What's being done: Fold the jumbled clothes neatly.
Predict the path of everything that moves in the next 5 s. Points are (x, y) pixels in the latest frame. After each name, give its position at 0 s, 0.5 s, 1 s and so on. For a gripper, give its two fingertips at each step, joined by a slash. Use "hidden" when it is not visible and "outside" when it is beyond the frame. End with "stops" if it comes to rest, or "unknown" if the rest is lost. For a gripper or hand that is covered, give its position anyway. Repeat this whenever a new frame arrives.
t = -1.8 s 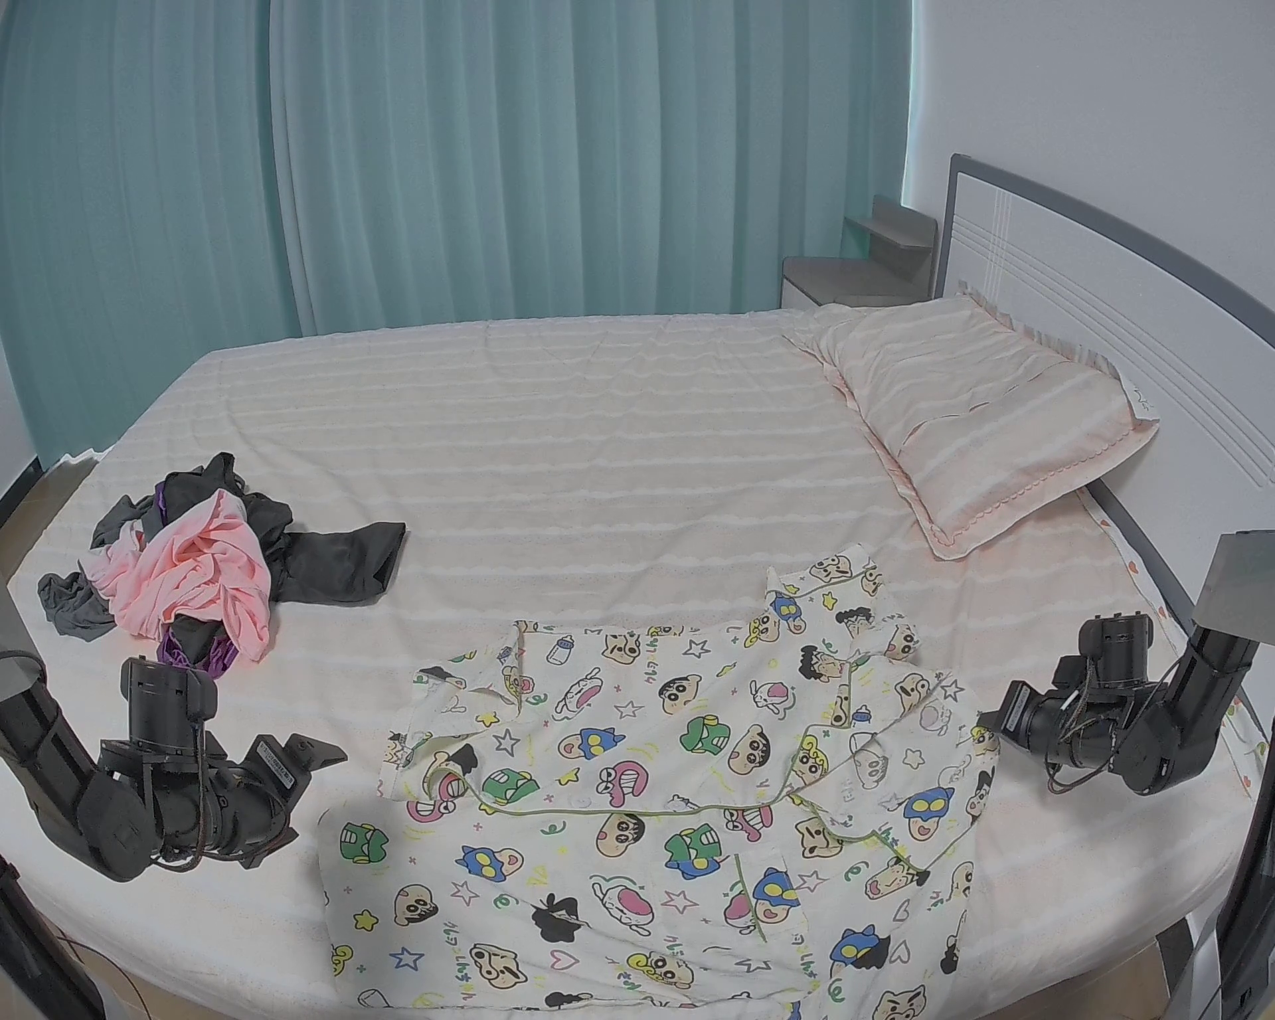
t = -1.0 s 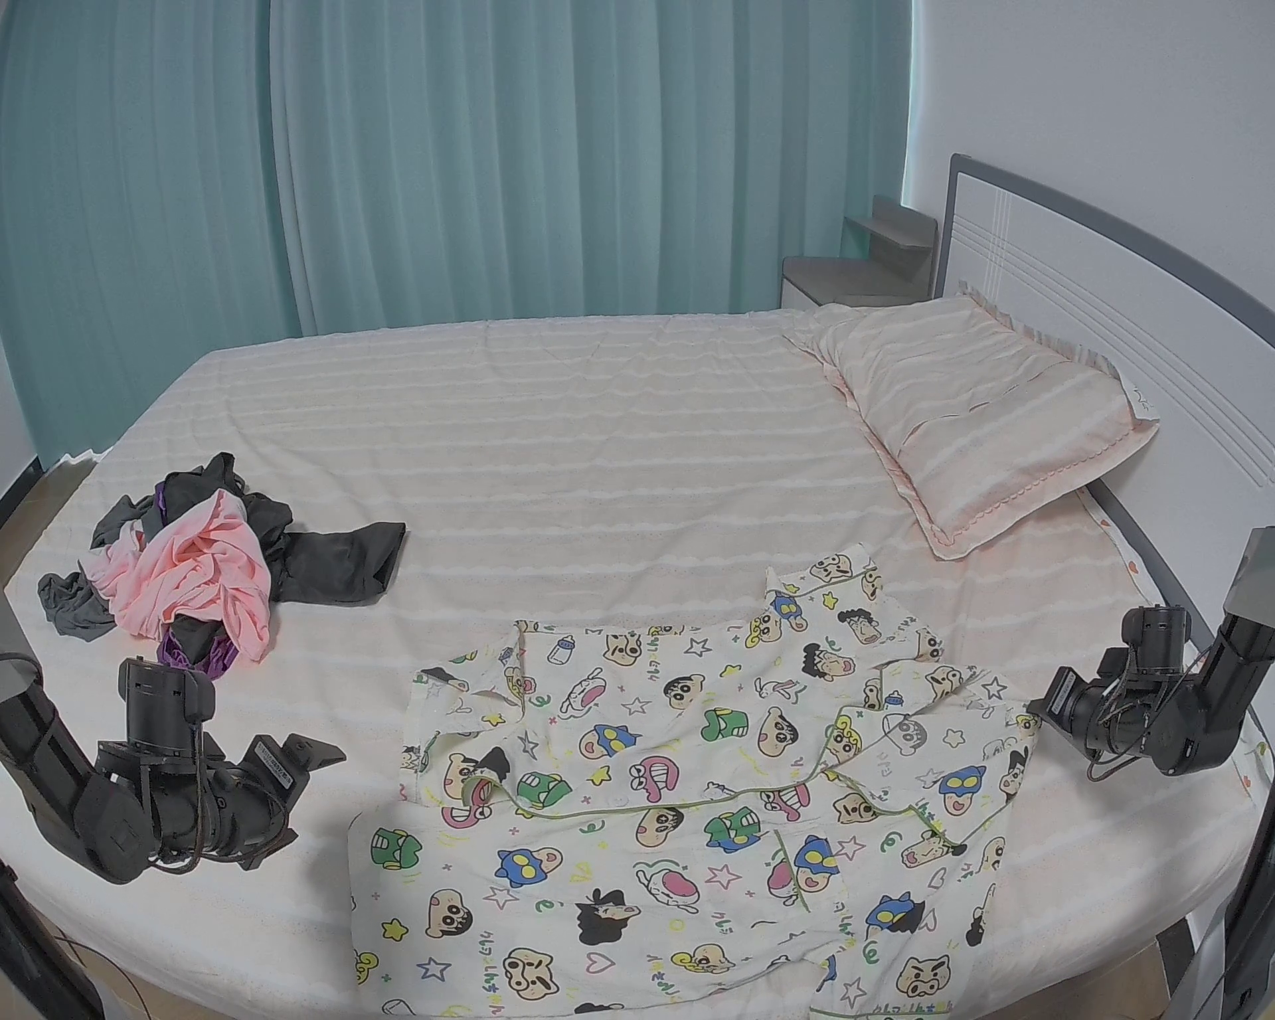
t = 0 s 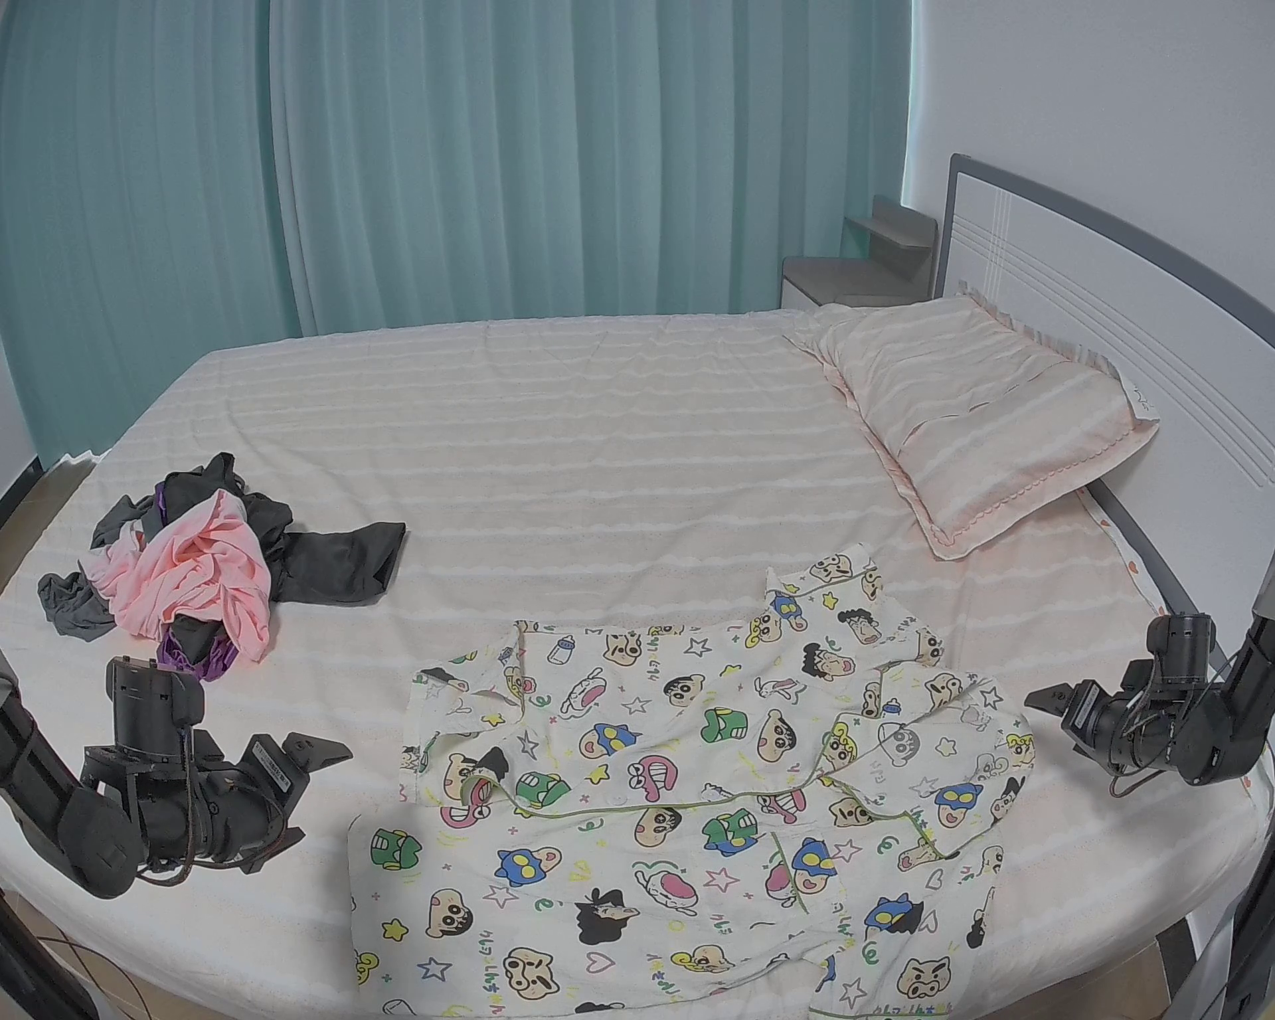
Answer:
white cartoon-print pajama shirt: (699, 817) (698, 784) (696, 737) (695, 726) (695, 725) (693, 724) (686, 722) (683, 721) (683, 721) (683, 721) (683, 733)
robot's left gripper: (302, 830)/(348, 755) (335, 886)/(386, 815) (350, 927)/(413, 868) (360, 936)/(432, 883) (377, 907)/(448, 852) (412, 870)/(415, 867) (370, 865)/(373, 862) (373, 848)/(376, 845) (373, 849)/(376, 846) (373, 851)/(376, 848) (368, 868)/(372, 866)
robot's right gripper: (1029, 701)/(1076, 745) (1004, 778)/(1060, 810) (968, 815)/(1030, 846) (933, 845)/(1001, 873) (924, 845)/(991, 876) (902, 841)/(970, 870) (886, 847)/(958, 867) (897, 855)/(974, 864) (864, 869)/(939, 875) (894, 880)/(926, 882) (930, 897)/(933, 897)

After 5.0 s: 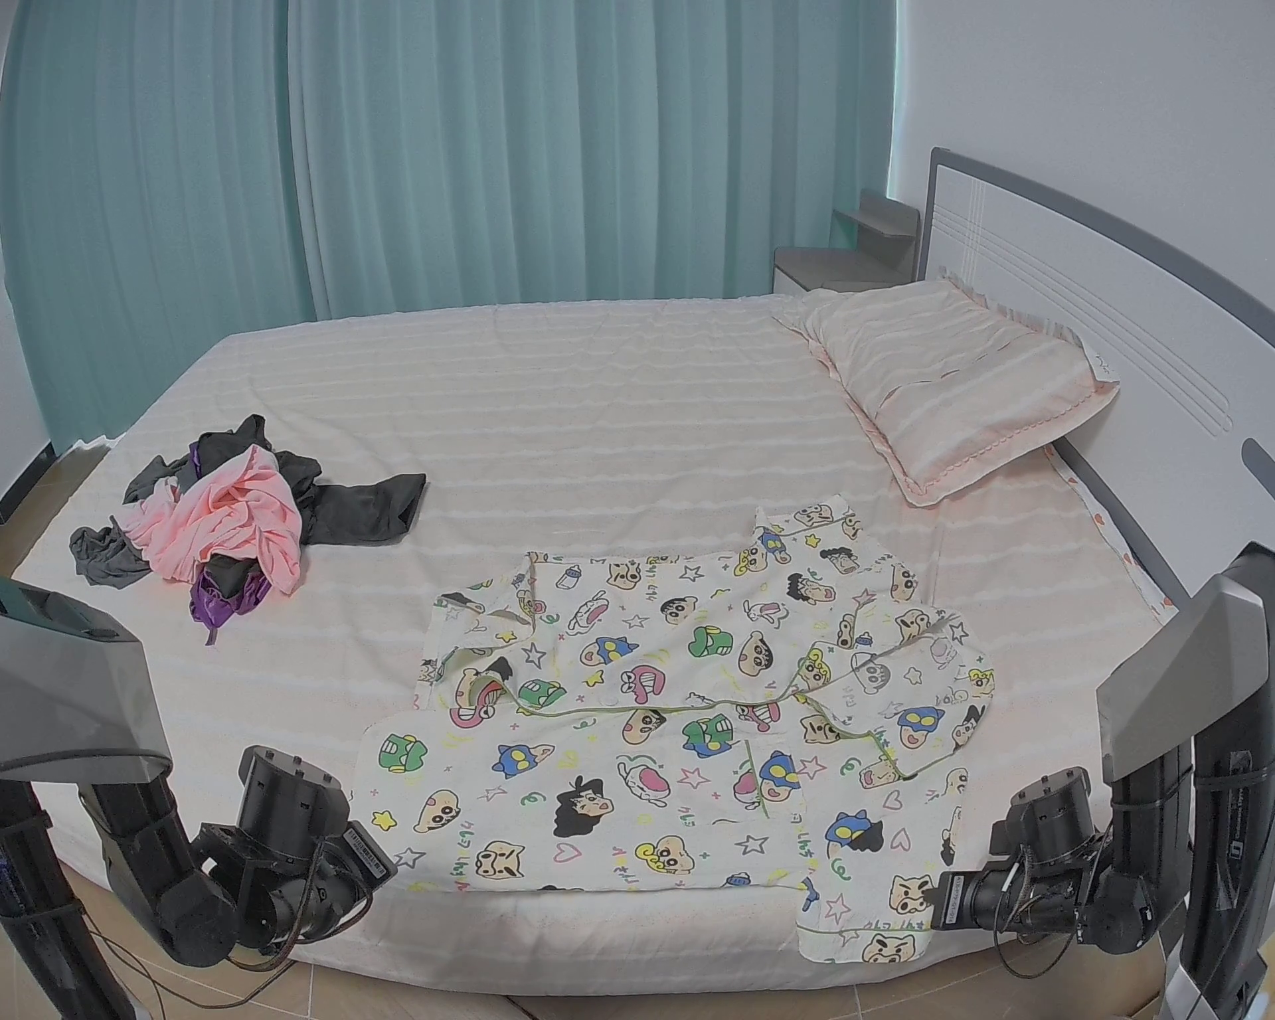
white cartoon-print pajama shirt: (683, 733) (683, 741) (683, 743) (683, 743) (683, 743) (683, 743) (685, 775) (683, 783) (735, 782) (762, 789) (770, 807)
robot's left gripper: (368, 868)/(372, 866) (373, 898)/(377, 895) (371, 920)/(388, 910) (325, 922)/(397, 873) (311, 818)/(368, 748) (331, 799)/(375, 715) (346, 808)/(391, 725) (353, 825)/(404, 749) (354, 828)/(405, 753) (402, 800)/(456, 723) (439, 774)/(496, 697)
robot's right gripper: (930, 897)/(933, 897) (949, 895)/(952, 895) (958, 908)/(961, 907) (939, 889)/(1017, 882) (990, 781)/(1058, 798) (971, 774)/(1038, 795) (964, 782)/(1031, 801) (959, 784)/(1028, 803) (961, 779)/(1027, 801) (955, 762)/(1018, 790) (950, 765)/(1014, 792)

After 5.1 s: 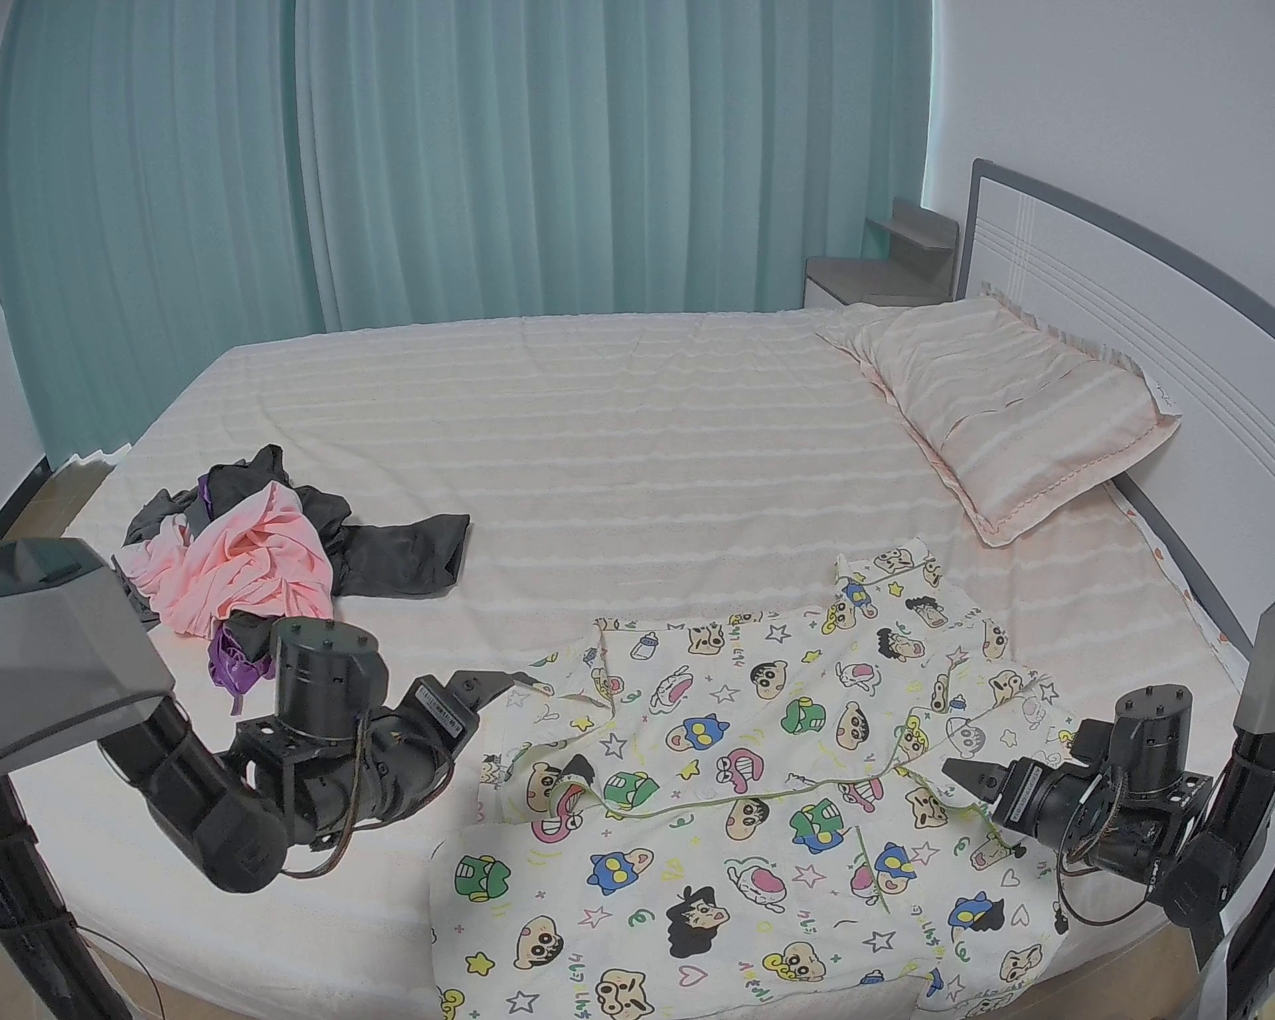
robot's left gripper: (450, 759)/(507, 682) (508, 691)/(570, 621) (527, 709)/(592, 652) (550, 674)/(555, 670) (508, 634)/(510, 632) (485, 624)/(489, 619) (439, 642)/(481, 573) (453, 706)/(508, 644) (447, 752)/(521, 710) (474, 782)/(556, 753) (494, 778)/(504, 775)

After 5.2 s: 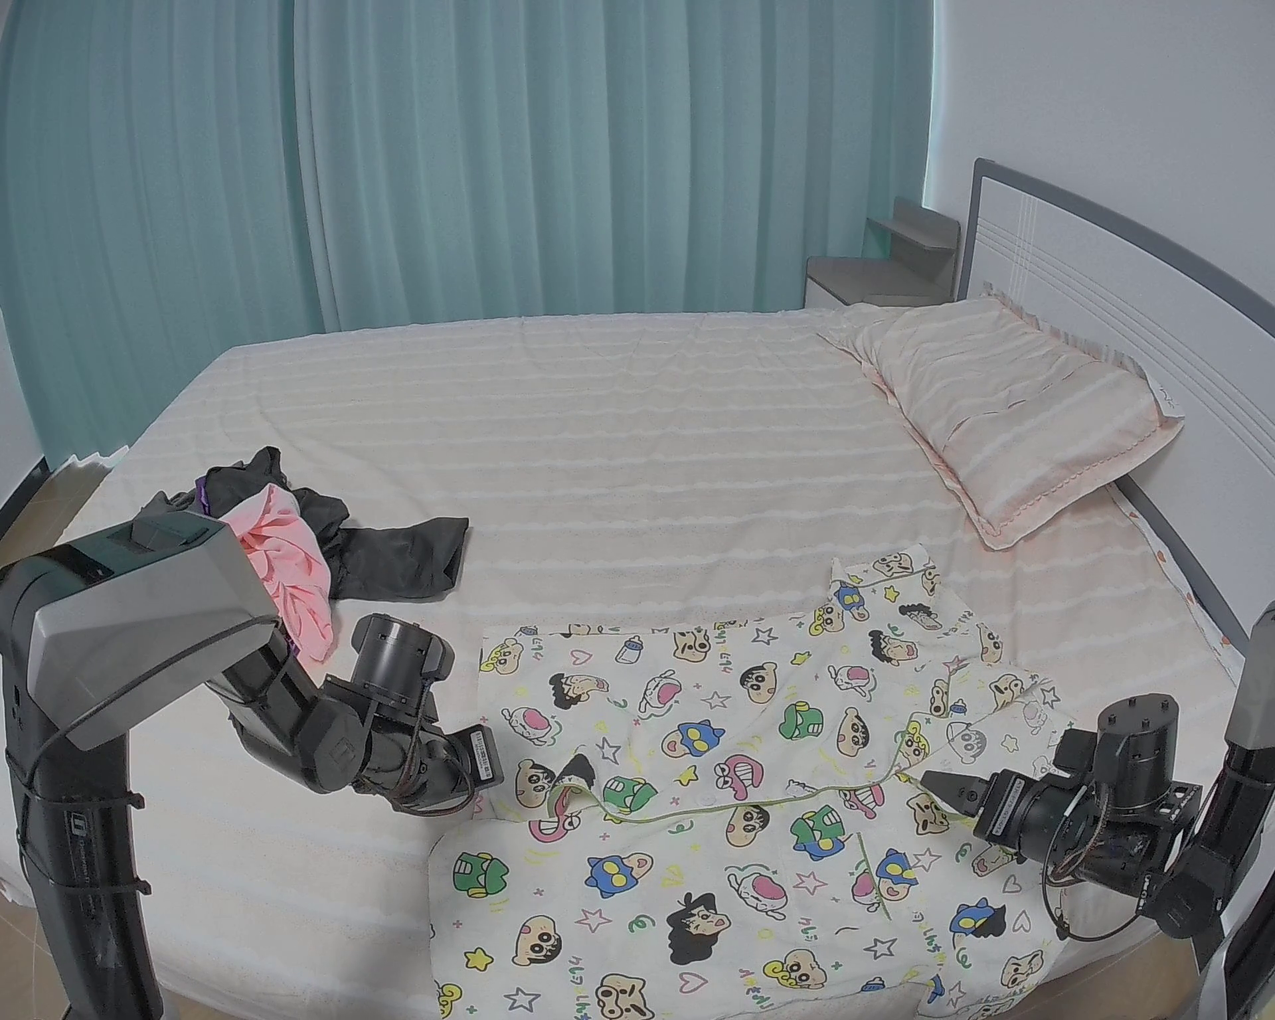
robot's left gripper: (486, 780)/(490, 779) (448, 765)/(452, 764) (444, 779)/(513, 741) (471, 779)/(547, 742) (479, 802)/(556, 770) (478, 794)/(554, 760) (476, 777)/(553, 742) (484, 800)/(562, 769) (496, 795)/(571, 766) (505, 784)/(509, 782) (479, 766)/(482, 764)

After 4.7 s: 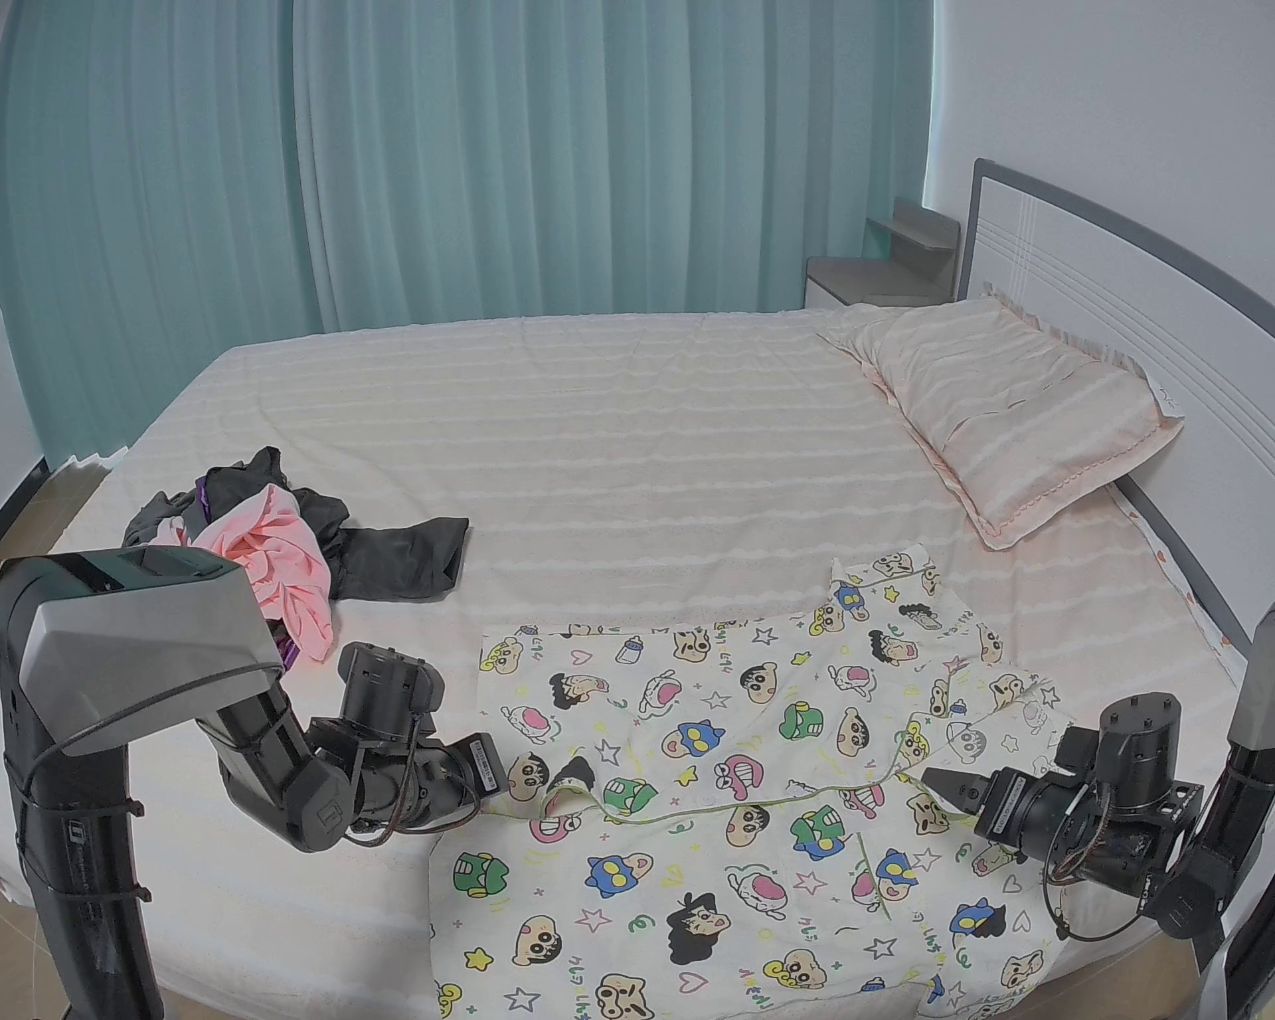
white cartoon-print pajama shirt: (763, 809) (758, 809) (757, 809) (757, 809) (745, 811) (733, 813) (705, 817) (671, 824) (670, 831) (670, 840) (671, 849)
robot's left gripper: (498, 777)/(501, 775) (463, 774)/(467, 772) (456, 747)/(459, 745) (428, 786)/(475, 763) (394, 797)/(468, 751) (386, 848)/(452, 780) (407, 864)/(474, 793) (419, 856)/(481, 777) (424, 852)/(480, 767) stops
robot's right gripper: (929, 774)/(995, 799) (929, 771)/(995, 798) (930, 771)/(995, 797) (931, 770)/(996, 797) (954, 748)/(1016, 780) (976, 725)/(1035, 760) (975, 725)/(1034, 760) (945, 666)/(1008, 707) (929, 609)/(989, 654) (888, 579)/(947, 618) (849, 587)/(908, 620)

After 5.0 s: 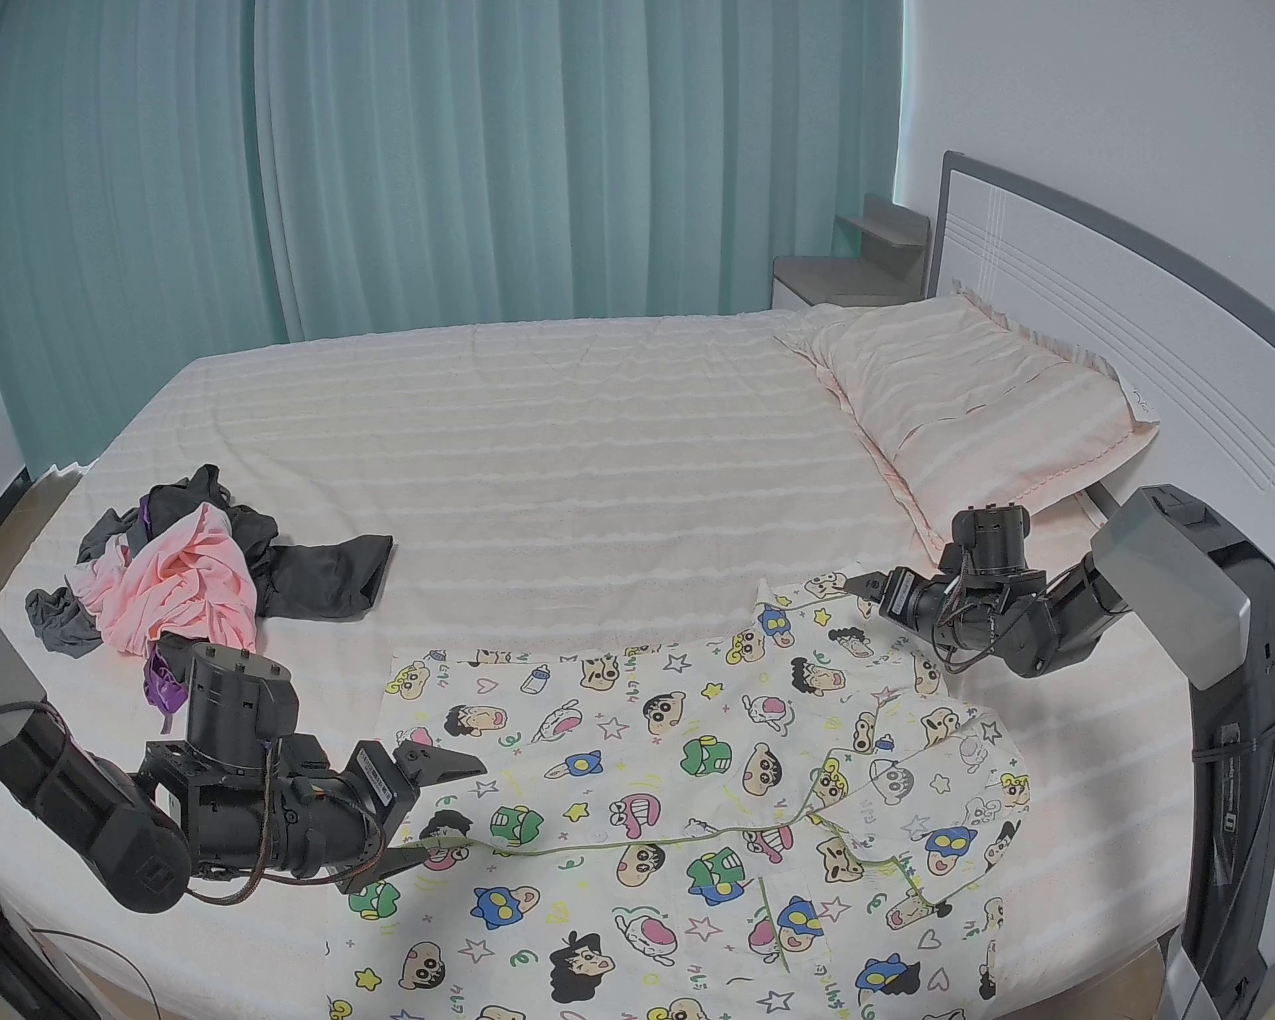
white cartoon-print pajama shirt: (671, 849) (671, 849) (671, 849) (673, 847) (673, 847) (673, 847) (677, 785) (681, 737) (685, 727) (722, 729) (737, 732)
robot's left gripper: (428, 850)/(481, 769) (426, 857)/(480, 776) (427, 857)/(480, 777) (427, 859)/(480, 779) (427, 859)/(480, 779) (426, 862)/(481, 783) (411, 875)/(469, 802) (400, 897)/(469, 837) (411, 909)/(480, 851) (415, 932)/(493, 882) (438, 941)/(529, 908)
robot's right gripper: (849, 587)/(908, 620) (837, 586)/(897, 618) (854, 596)/(874, 607) (879, 567)/(881, 569) (897, 554)/(900, 557) (894, 570)/(951, 607) (936, 627)/(996, 665) (955, 694)/(1010, 738) (950, 716)/(1006, 760) stops

